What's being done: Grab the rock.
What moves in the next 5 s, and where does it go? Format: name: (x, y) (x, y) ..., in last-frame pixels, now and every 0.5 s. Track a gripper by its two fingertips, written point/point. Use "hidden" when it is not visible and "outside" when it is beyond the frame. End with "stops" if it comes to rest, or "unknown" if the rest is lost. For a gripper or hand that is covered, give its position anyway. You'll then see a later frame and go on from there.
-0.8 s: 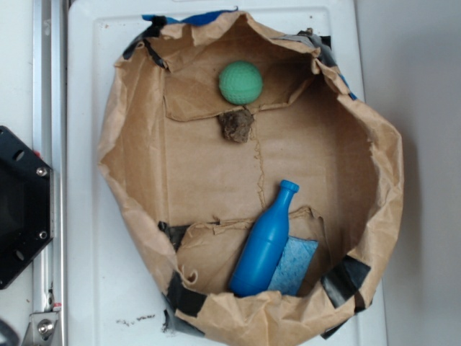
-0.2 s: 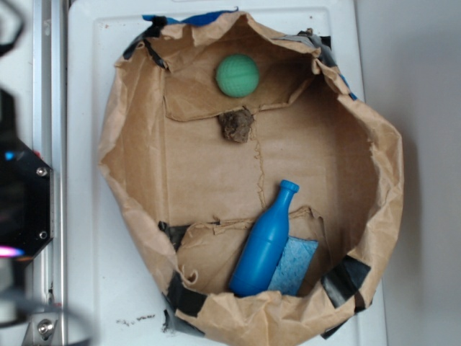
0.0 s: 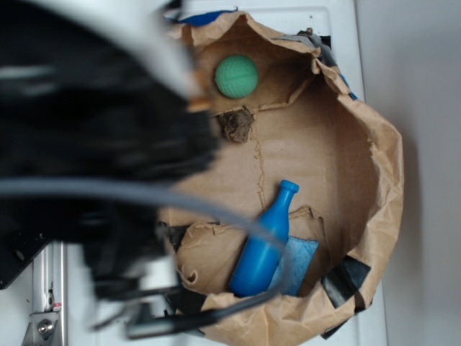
robot's right gripper: (131, 130)/(142, 248) (210, 117)/(259, 213) (212, 121)/(261, 218) (207, 129)/(289, 183) (209, 157)/(280, 196) (208, 149)/(275, 179) (208, 149)/(276, 179) (208, 159)/(277, 182) (204, 155)/(274, 161) (217, 145)/(284, 150) (218, 123)/(282, 127)

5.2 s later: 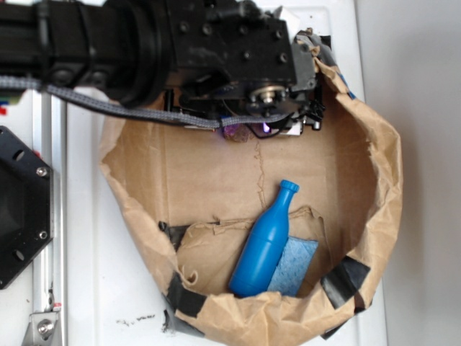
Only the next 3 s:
brown rock: (236, 125) (236, 126) (236, 127) (237, 127) (236, 138) (238, 153) (240, 159)
robot's right gripper: (212, 120)/(276, 123) (209, 114)/(272, 117) (208, 117)/(268, 120) (217, 124)/(260, 126) (217, 128)/(261, 134) (239, 130)/(279, 161) (247, 142)/(267, 197)

